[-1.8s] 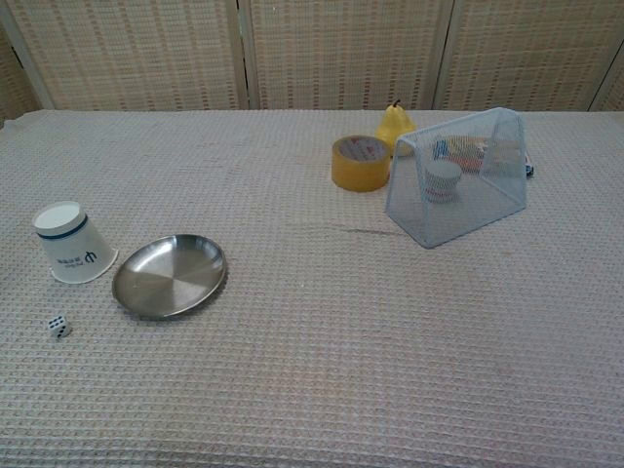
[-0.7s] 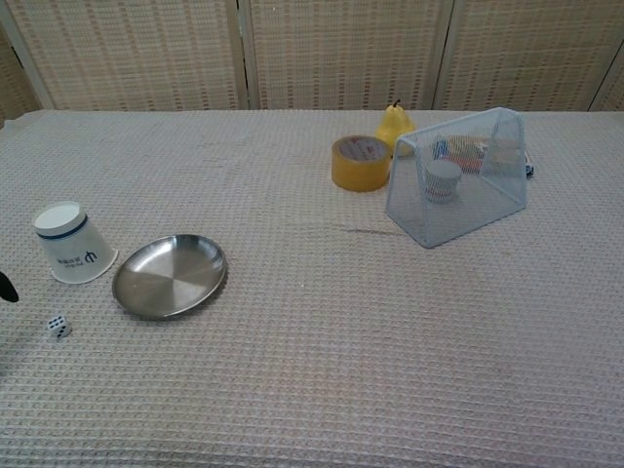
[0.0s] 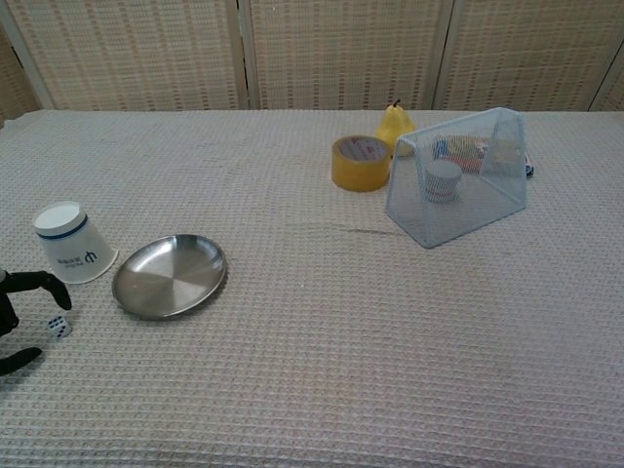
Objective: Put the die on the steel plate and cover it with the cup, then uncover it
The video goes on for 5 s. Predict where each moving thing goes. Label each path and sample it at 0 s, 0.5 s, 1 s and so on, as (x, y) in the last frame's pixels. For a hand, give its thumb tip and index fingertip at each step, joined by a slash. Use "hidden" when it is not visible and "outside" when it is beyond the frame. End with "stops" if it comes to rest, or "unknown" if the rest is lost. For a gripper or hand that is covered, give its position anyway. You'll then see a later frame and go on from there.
white die with blue pips: (59, 327) (59, 327) (59, 327) (55, 326) (78, 301) (140, 266) (175, 272) stops
five-fingered robot hand: (39, 351)/(68, 308) (48, 343)/(70, 307) (54, 340)/(67, 316) (53, 338)/(64, 317) (78, 313)/(87, 293) (140, 277)/(147, 258) (168, 277)/(183, 255) (95, 242)/(126, 187) (36, 240)/(75, 169) (36, 250)/(73, 194) (49, 246)/(82, 204)

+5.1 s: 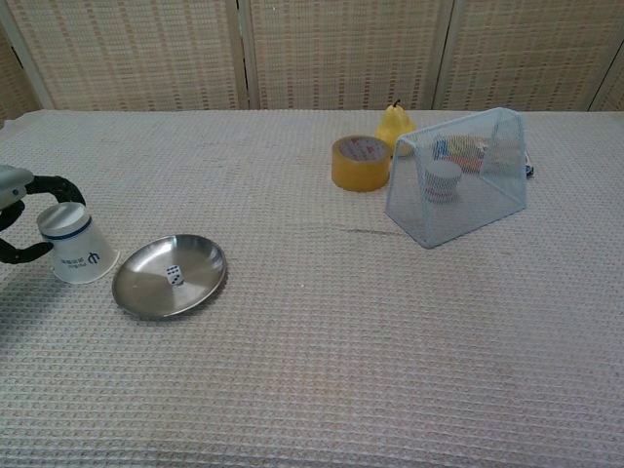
white paper cup with blue stripe: (76, 244) (80, 239) (96, 215) (155, 243) (151, 246) (147, 246) (159, 260) (138, 239) (149, 265) stops
round steel plate: (170, 276) (170, 276) (170, 276) (170, 276) (167, 275) (159, 274) (160, 276) (159, 275) (159, 275) (150, 273) (148, 277)
five-fingered robot hand: (51, 246)/(83, 206) (56, 240)/(85, 200) (66, 216)/(93, 174) (127, 244)/(158, 200) (126, 247)/(156, 205) (125, 248)/(153, 206) (133, 260)/(165, 217) (116, 242)/(145, 200) (123, 265)/(156, 222) stops

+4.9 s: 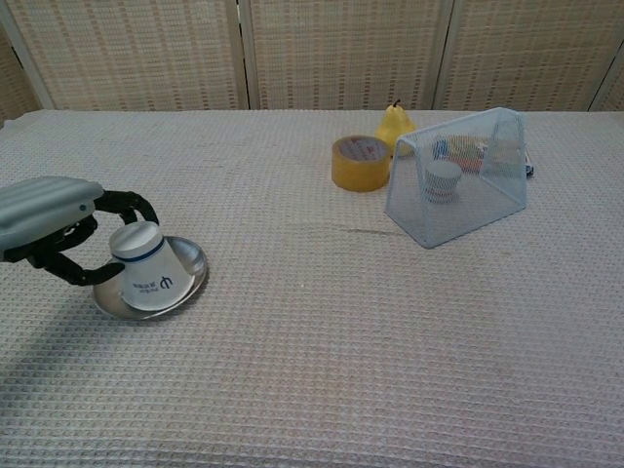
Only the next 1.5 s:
white paper cup with blue stripe: (149, 267) (135, 249) (75, 256) (28, 261)
five-fingered robot hand: (123, 266)/(157, 224) (109, 250)/(141, 208) (49, 257)/(80, 214) (0, 263)/(30, 219)

